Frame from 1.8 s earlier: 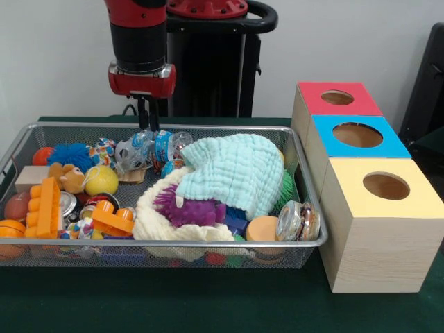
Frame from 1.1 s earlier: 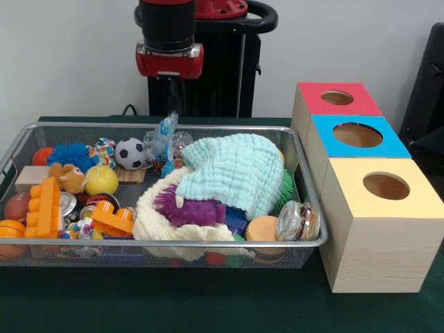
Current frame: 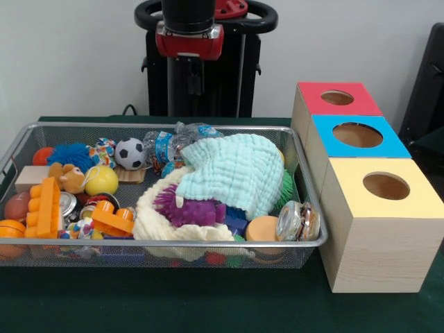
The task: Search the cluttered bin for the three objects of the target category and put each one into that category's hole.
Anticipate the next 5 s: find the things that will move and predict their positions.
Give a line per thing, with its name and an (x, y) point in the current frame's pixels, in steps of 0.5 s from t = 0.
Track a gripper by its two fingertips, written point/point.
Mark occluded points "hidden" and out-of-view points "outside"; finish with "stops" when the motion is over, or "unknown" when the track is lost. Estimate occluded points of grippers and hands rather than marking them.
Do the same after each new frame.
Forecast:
crushed plastic bottle with blue label: (200, 133) (200, 133) (200, 133) (200, 133) (200, 130) (210, 135) stops
gripper: (193, 92)/(193, 92) (205, 92)/(205, 92) (180, 119)/(180, 119) (153, 133)/(153, 133) (164, 127)/(164, 127) (185, 131)/(165, 129) (184, 131)/(164, 130) (191, 127)/(170, 126) (224, 93)/(203, 93) (224, 93)/(203, 93) (220, 119)/(200, 118)

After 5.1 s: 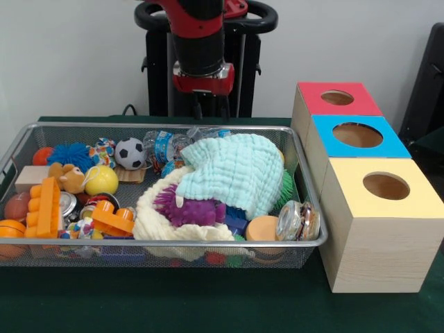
gripper: (223, 123)/(204, 120) (242, 101)/(232, 86) (228, 83)/(229, 65) (194, 77)/(197, 60) (166, 78)/(168, 60) (168, 79)/(168, 61) (179, 91)/(177, 75) (172, 114)/(170, 99) (165, 119)/(166, 105) (182, 114)/(182, 100) (193, 112)/(192, 98)

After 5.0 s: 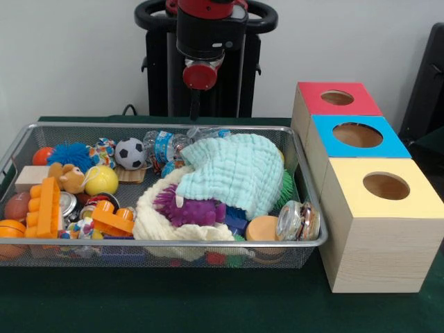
crushed plastic bottle with blue label: (210, 135) (210, 135) (210, 135) (210, 135) (210, 135) (210, 135) (210, 135) (209, 135) (209, 134) (210, 130) (213, 123)
gripper: (191, 113)/(191, 99) (188, 112)/(188, 99) (180, 114)/(181, 101) (190, 118)/(190, 104) (204, 126)/(204, 112) (206, 129)/(206, 115) (198, 143)/(199, 129) (189, 155)/(188, 144) (194, 155)/(193, 144) (203, 151)/(202, 140) (218, 143)/(216, 132)

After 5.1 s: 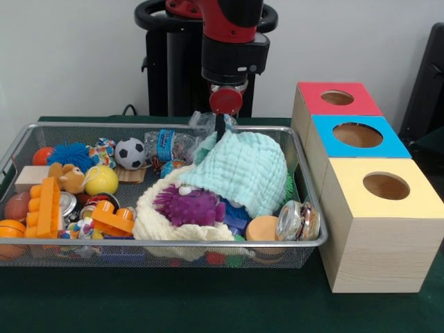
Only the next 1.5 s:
gripper: (218, 142)/(216, 131) (216, 140)/(215, 129) (222, 134)/(220, 122) (226, 129)/(225, 115)

